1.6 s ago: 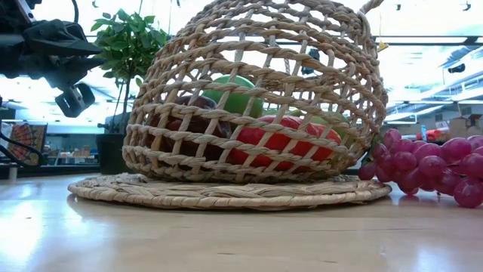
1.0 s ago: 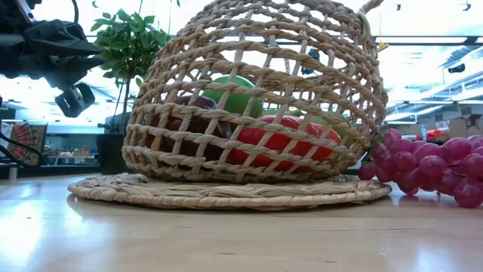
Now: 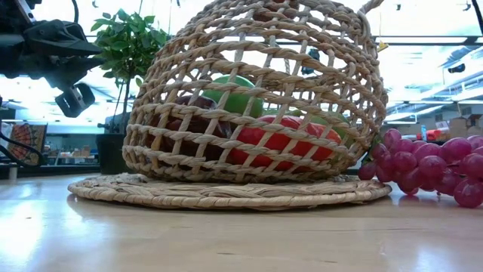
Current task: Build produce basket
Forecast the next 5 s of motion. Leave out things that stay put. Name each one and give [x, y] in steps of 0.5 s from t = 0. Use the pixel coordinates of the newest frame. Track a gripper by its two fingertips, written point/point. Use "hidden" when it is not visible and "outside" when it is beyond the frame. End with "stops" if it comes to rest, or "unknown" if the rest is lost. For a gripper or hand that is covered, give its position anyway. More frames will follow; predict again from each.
dark red round fruit: [275, 5] [281, 41] [286, 76] [297, 97] [312, 108] stops

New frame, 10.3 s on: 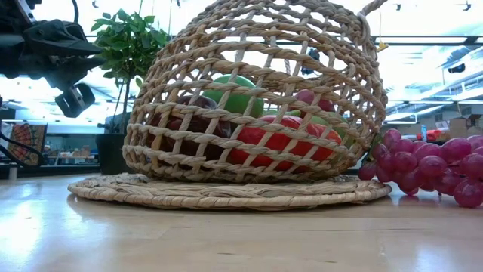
red apple: hidden hidden hidden [273, 21] [281, 27] [287, 30] [288, 29] [297, 43] [312, 63] [327, 83] [342, 104]
right gripper: outside outside outside [267, 5]/[280, 15] [274, 10]/[288, 21] [280, 12]/[294, 23] [281, 11]/[295, 23] [290, 23]/[304, 36] outside outside outside

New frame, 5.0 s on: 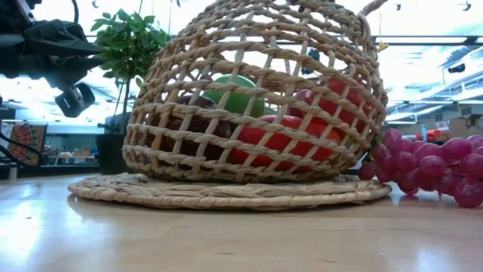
bunch of purple grapes: [432, 166] [432, 166] [432, 166] [432, 166] [432, 166] [432, 166] [432, 166] [431, 167] [435, 162] [454, 126] [455, 94]
right gripper: outside outside outside outside outside outside [445, 127]/[477, 136] [413, 180]/[440, 176] [434, 199]/[451, 186] [475, 150]/[478, 144] [475, 115]/[479, 111]

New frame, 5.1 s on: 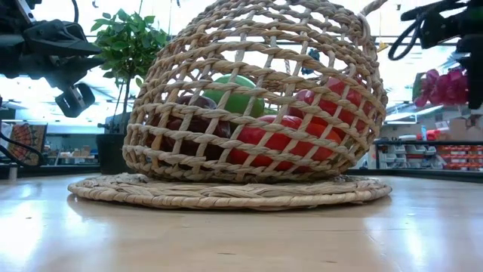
bunch of purple grapes: [454, 88] [438, 85] [413, 82] [362, 59] [332, 45] hidden [285, 23] [285, 53] [304, 32] [284, 95] [282, 94]
right gripper: [473, 110]/[478, 106] [431, 107]/[440, 102] [410, 104]/[417, 98] [362, 77]/[371, 74] [321, 40]/[331, 40] [296, 17]/[308, 19] [285, 45]/[298, 50] [281, 70]/[297, 74] [300, 44]/[312, 49] [291, 74]/[311, 77] outside

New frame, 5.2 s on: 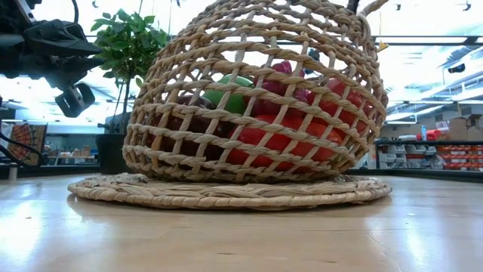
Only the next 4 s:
right gripper: outside [355, 21]/[361, 29] [370, 34]/[374, 40] [377, 53]/[380, 55] [377, 59]/[380, 62] stops

